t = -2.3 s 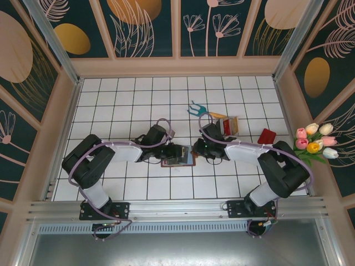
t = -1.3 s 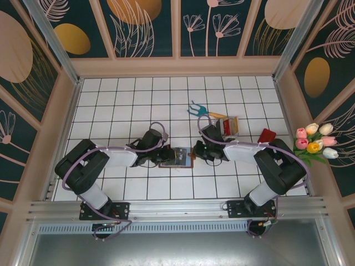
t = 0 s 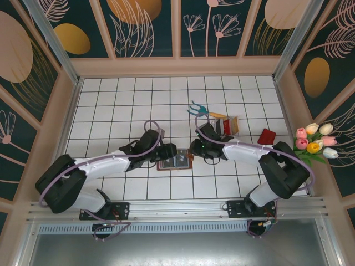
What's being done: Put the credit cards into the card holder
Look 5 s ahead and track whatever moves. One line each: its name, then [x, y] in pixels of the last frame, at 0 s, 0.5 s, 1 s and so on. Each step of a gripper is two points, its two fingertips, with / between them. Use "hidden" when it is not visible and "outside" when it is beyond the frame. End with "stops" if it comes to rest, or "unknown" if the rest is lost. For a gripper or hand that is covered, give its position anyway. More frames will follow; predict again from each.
black credit card: [183, 158] [184, 159] [185, 159] [186, 160] [180, 156] [175, 153] hidden hidden hidden hidden hidden
brown leather card holder: [175, 159] [176, 160] [177, 161] [179, 160] [176, 156] [176, 155] [182, 157] [184, 156] stops
robot's left gripper: [168, 152]/[176, 150] [152, 157]/[164, 153] [159, 157]/[167, 154] [165, 155]/[168, 154] [162, 146]/[162, 146] [172, 146]/[173, 146] [185, 153]/[192, 153] [167, 143]/[179, 141] [167, 154]/[174, 153] [172, 155]/[179, 154] [177, 154]/[185, 153]
robot's right gripper: [192, 149]/[198, 151] [184, 152]/[194, 153] [191, 154]/[194, 154] [192, 154]/[193, 155] [190, 151]/[190, 151] [187, 152]/[188, 153] [194, 155]/[195, 156] [195, 148]/[196, 149] stops

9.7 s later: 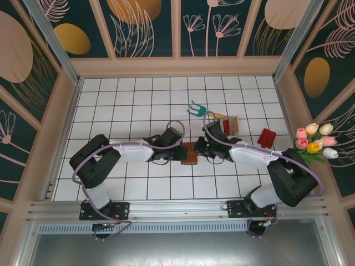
robot's left gripper: [179, 155]/[185, 155] [179, 155]/[185, 155] [179, 155]/[185, 155] [179, 155]/[185, 155] [179, 155]/[185, 155] [180, 155]/[185, 155] [176, 155]/[181, 155] [128, 133]/[147, 129] [87, 138]/[106, 129] [89, 127]/[109, 121] [90, 125]/[109, 120]
robot's right gripper: [195, 148]/[196, 149] [195, 152]/[196, 152] [193, 151]/[194, 151] [191, 150]/[192, 150] [191, 150]/[191, 150] [192, 152]/[192, 152] [192, 151]/[194, 151] [223, 127]/[241, 130] [243, 131]/[261, 135] [243, 123]/[261, 125] [240, 121]/[258, 123]

